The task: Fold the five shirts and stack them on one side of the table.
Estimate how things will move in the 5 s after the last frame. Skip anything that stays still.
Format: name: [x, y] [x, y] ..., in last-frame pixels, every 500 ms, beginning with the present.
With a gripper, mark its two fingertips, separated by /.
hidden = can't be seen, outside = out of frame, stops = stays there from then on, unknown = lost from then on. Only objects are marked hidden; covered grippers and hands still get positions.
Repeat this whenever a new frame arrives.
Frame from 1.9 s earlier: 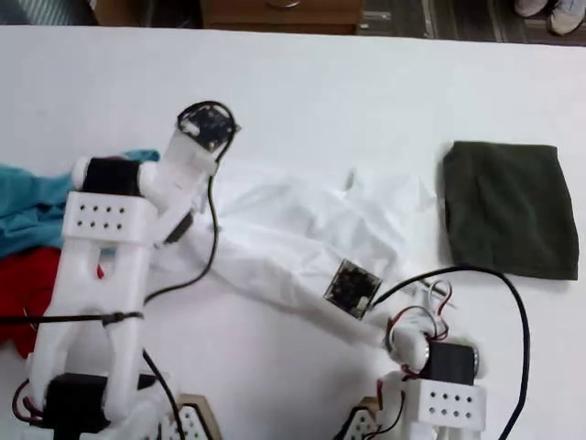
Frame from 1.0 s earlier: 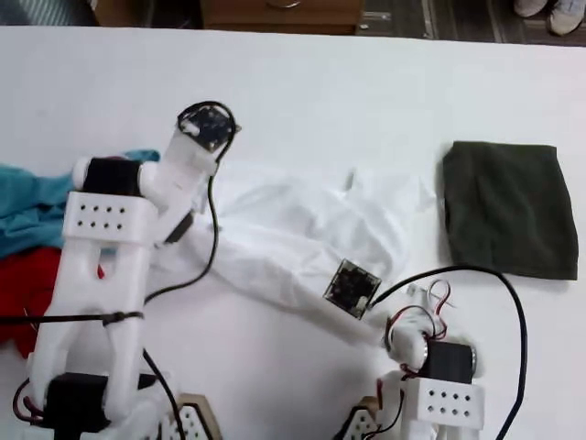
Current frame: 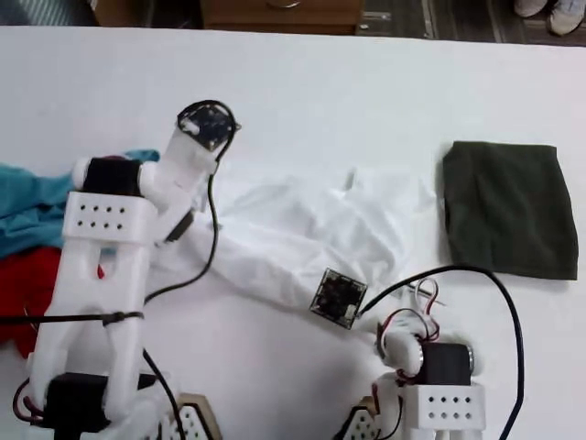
white printed T-shirt: [302, 241] [302, 241] [303, 241] [302, 231] [302, 220] stops
left gripper: [212, 225]/[207, 229] [212, 225]/[207, 229] [212, 225]/[207, 229] [210, 216]/[204, 221] [217, 211]/[211, 215] [218, 200]/[212, 204] [215, 192]/[210, 196] [217, 182]/[211, 185] [222, 184]/[216, 187] [227, 186]/[220, 189] [231, 188]/[224, 191]
right gripper: [385, 324]/[391, 327] [388, 324]/[394, 326] [396, 316]/[402, 319] [432, 233]/[439, 231] [434, 172]/[439, 170] [420, 175]/[426, 172] [406, 175]/[411, 172] [398, 177]/[405, 174] [400, 178]/[408, 174] [402, 178]/[412, 174] [404, 178]/[415, 174]

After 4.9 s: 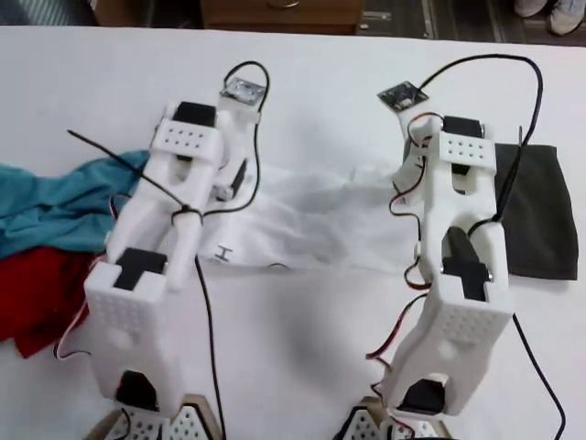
white printed T-shirt: [301, 217] [302, 217] [304, 217] [310, 208] [320, 192] [329, 178] [332, 178] [328, 199] [325, 207] [325, 192] [325, 177]
left gripper: [231, 188]/[224, 191] [231, 188]/[224, 191] [231, 188]/[224, 191] [227, 173]/[220, 176] [204, 137]/[198, 141] [162, 106]/[156, 112] [123, 99]/[120, 108] [92, 119]/[101, 138] [88, 118]/[103, 143] [110, 102]/[116, 120] [133, 87]/[130, 96]
right gripper: [403, 179]/[415, 174] [406, 176]/[414, 173] [415, 167]/[420, 164] [431, 142]/[437, 139] [462, 103]/[469, 102] [514, 56]/[522, 58] [561, 28]/[566, 34] [584, 40]/[584, 50] [575, 51]/[576, 59] [549, 28]/[554, 34] [523, 6]/[532, 9]

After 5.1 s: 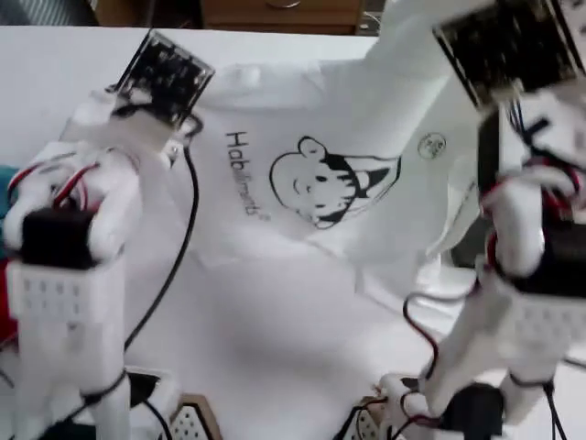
white printed T-shirt: [325, 174] [318, 166] [312, 179] [309, 202] [311, 221] [315, 222] [311, 223] [309, 222] [311, 192] [287, 190] [265, 211]
left gripper: [137, 83]/[133, 92] [184, 92]/[179, 98] [199, 124]/[193, 130] [208, 167]/[203, 172] [221, 209]/[216, 214] [242, 237]/[237, 241] [229, 243]/[224, 247] [220, 232]/[214, 236] [201, 149]/[196, 154] [172, 81]/[167, 87] [154, 86]/[148, 92]
right gripper: [518, 2]/[527, 4] [465, 24]/[472, 22] [426, 51]/[433, 48] [414, 107]/[420, 104] [417, 182]/[423, 179] [414, 240]/[419, 238] [405, 262]/[411, 259] [407, 258]/[413, 255] [435, 143]/[441, 140] [479, 67]/[486, 64] [455, 85]/[462, 83]

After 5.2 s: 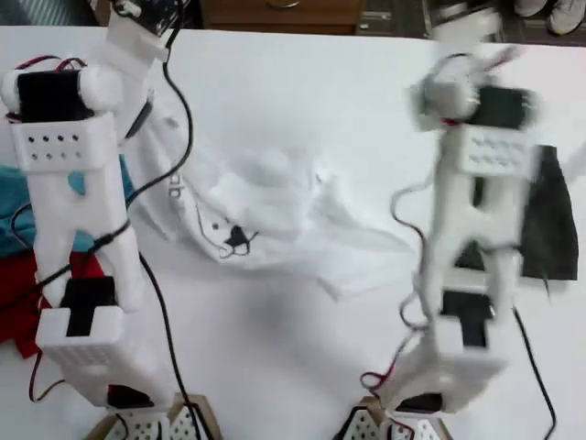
left gripper: [154, 101]/[147, 106] [162, 144]/[156, 148] [162, 137]/[156, 141] stops
right gripper: [420, 103]/[427, 100] [309, 155]/[324, 150] [302, 166]/[324, 157] [274, 183]/[297, 171] [277, 184]/[294, 175] [280, 180]/[291, 175] [280, 180]/[290, 175] [278, 182]/[289, 177] [285, 181]/[292, 177] stops

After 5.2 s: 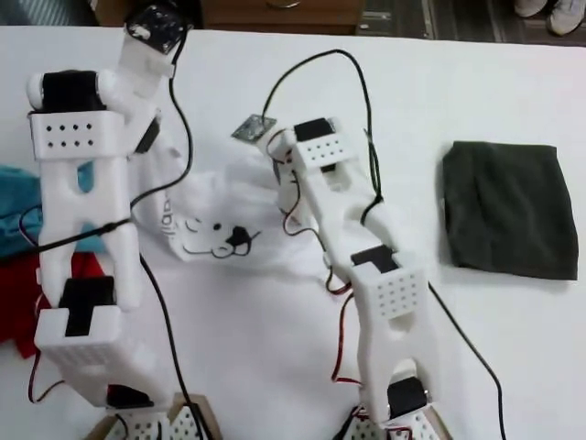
right gripper: [288, 182]/[296, 179] [290, 182]/[297, 178] [291, 182]/[298, 178] [296, 173]/[302, 170] [318, 151]/[325, 148] [327, 144]/[335, 140] [320, 149]/[329, 145] [312, 155]/[323, 150] [309, 150]/[320, 146] stops

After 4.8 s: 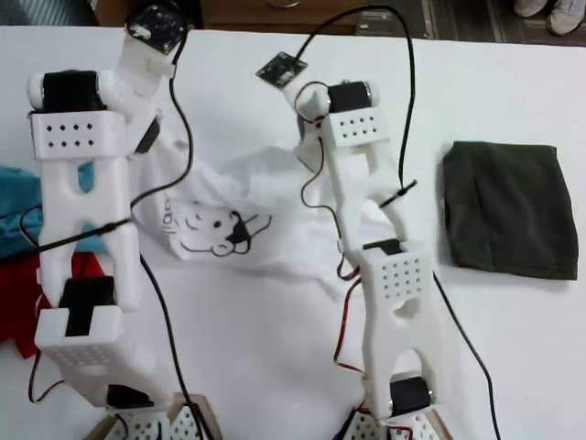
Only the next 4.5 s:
white printed T-shirt: [271, 211] [271, 211] [271, 211] [271, 211] [271, 211] [271, 211] [271, 211] [271, 211] [272, 208] [278, 201]
right gripper: [308, 148]/[319, 143] [307, 151]/[318, 147] [307, 153]/[317, 148] [306, 156]/[316, 152] [306, 156]/[315, 152] [306, 157]/[314, 154] [306, 158]/[313, 155] [306, 156]/[312, 153] [314, 142]/[320, 139] [348, 99]/[355, 97]

